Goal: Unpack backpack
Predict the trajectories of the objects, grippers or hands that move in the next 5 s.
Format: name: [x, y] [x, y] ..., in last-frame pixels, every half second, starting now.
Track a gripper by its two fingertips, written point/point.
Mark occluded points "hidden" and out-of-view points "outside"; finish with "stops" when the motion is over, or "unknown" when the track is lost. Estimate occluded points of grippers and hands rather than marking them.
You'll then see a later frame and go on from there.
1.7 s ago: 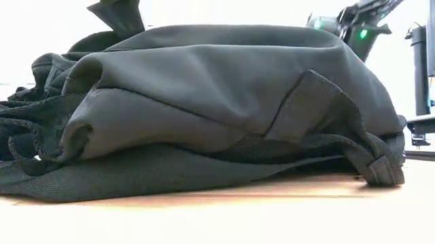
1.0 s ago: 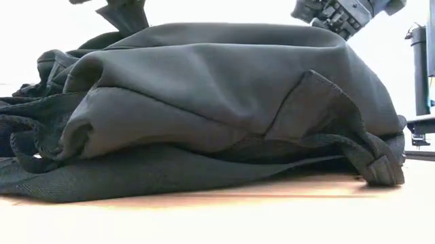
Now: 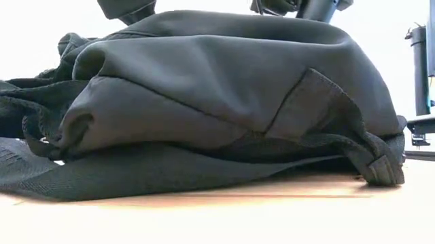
black backpack: [209, 107] [211, 107] [212, 108] [212, 115] [213, 112] [212, 113] [209, 116] [203, 117] [190, 110] [190, 105] [190, 104]
left gripper: [150, 33]/[143, 35] [152, 36]/[146, 38] [155, 39]/[149, 41] [163, 52]/[156, 53] [160, 47]/[153, 48] [152, 49]/[145, 51] [138, 56]/[131, 57] [120, 58]/[114, 58] [101, 41]/[94, 41] [102, 27]/[95, 28] [112, 25]/[105, 26]
right gripper: [289, 88]/[275, 81] [292, 95]/[278, 88] [295, 101]/[282, 94] [302, 112]/[289, 105] [313, 91]/[299, 87] [322, 61]/[312, 57] [323, 39]/[317, 36] [318, 44]/[311, 42] [328, 98]/[314, 94] [329, 111]/[316, 104] [310, 107]/[297, 98]

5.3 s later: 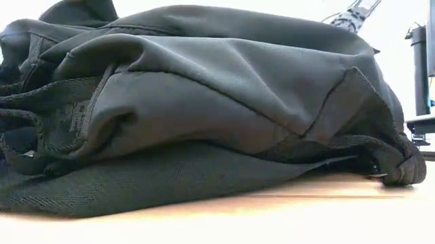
black backpack: [190, 103] [191, 102] [192, 102] [192, 102] [192, 102] [192, 102] [191, 103] [191, 104] [193, 101] [195, 99] [214, 95]
left gripper: [118, 24]/[111, 26] [119, 24]/[112, 26] [124, 22]/[118, 23] [127, 22]/[120, 23] [126, 22]/[120, 24] [126, 23]/[119, 25] [124, 26]/[117, 27] [119, 26]/[112, 28] [126, 19]/[119, 21] [133, 12]/[126, 14] [150, 12]/[143, 14]
right gripper: [299, 105]/[285, 95] [289, 105]/[275, 95] [289, 105]/[275, 95] [289, 105]/[275, 95] [289, 105]/[275, 95] [290, 105]/[277, 95] [299, 105]/[285, 96] [307, 103]/[294, 97] [297, 95]/[285, 88] [287, 86]/[277, 80] [285, 85]/[275, 78]

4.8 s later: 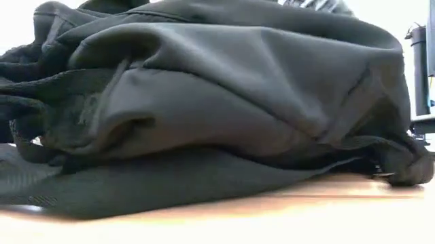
black backpack: [205, 98] [228, 91] [230, 91] [230, 88] [238, 95] [241, 99] [241, 108] [235, 114] [235, 113] [234, 111] [232, 109]
left gripper: [150, 12]/[143, 14] outside outside outside outside [156, 12]/[150, 14] [165, 24]/[159, 25] [168, 27]/[162, 29] [169, 26]/[162, 27] [167, 22]/[160, 24] [162, 14]/[155, 15]
right gripper: [285, 85]/[275, 78] outside outside outside outside outside [258, 91]/[245, 85] [242, 93]/[229, 86] [241, 94]/[228, 87] [232, 87]/[222, 81] [248, 81]/[241, 78]

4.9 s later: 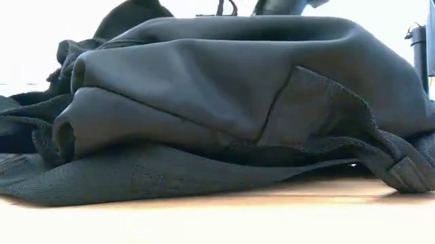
black backpack: [231, 110] [233, 105] [238, 102] [247, 103] [256, 104] [272, 104] [296, 100] [314, 96] [321, 93] [319, 88] [292, 88]
left gripper: [162, 14]/[155, 15] outside outside outside outside [167, 9]/[162, 10] outside outside outside outside outside

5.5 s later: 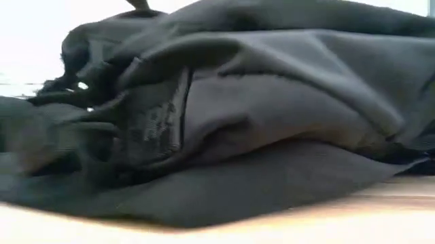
black backpack: [268, 105] [261, 114] [255, 121] [255, 121] [255, 121] [253, 122] [236, 126] [211, 125] [203, 124] stops
mesh pouch with orange trim: hidden hidden [276, 5] [317, 3] [342, 1] [342, 5] [335, 10] [329, 7] [326, 4] [373, 6] hidden
left gripper: [150, 14]/[143, 14] [146, 17]/[141, 18] [146, 21]/[142, 23] [159, 31]/[154, 34] [176, 49]/[170, 51] [190, 90]/[183, 90] [173, 117]/[166, 117] [146, 112]/[140, 112] [140, 106]/[134, 106] [150, 78]/[144, 78] outside

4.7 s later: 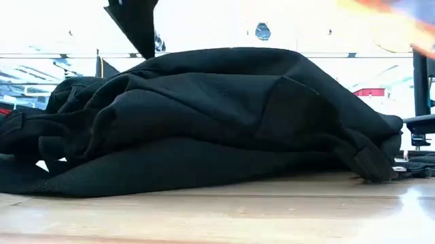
black backpack: [204, 123] [204, 123] [200, 136] [173, 140] [150, 139] [150, 139] [144, 139] [120, 138] [109, 136] stops
mesh pouch with orange trim: [404, 8] hidden hidden [353, 0] [275, 0] hidden [357, 0] [343, 0] hidden hidden hidden
left gripper: [154, 61]/[150, 62] outside [294, 130]/[287, 130] [238, 146]/[231, 146] [178, 138]/[171, 138] [254, 121]/[247, 121] [246, 142]/[239, 142] [218, 155]/[211, 155] [197, 138]/[191, 138] [186, 54]/[181, 55] [170, 8]/[163, 9]

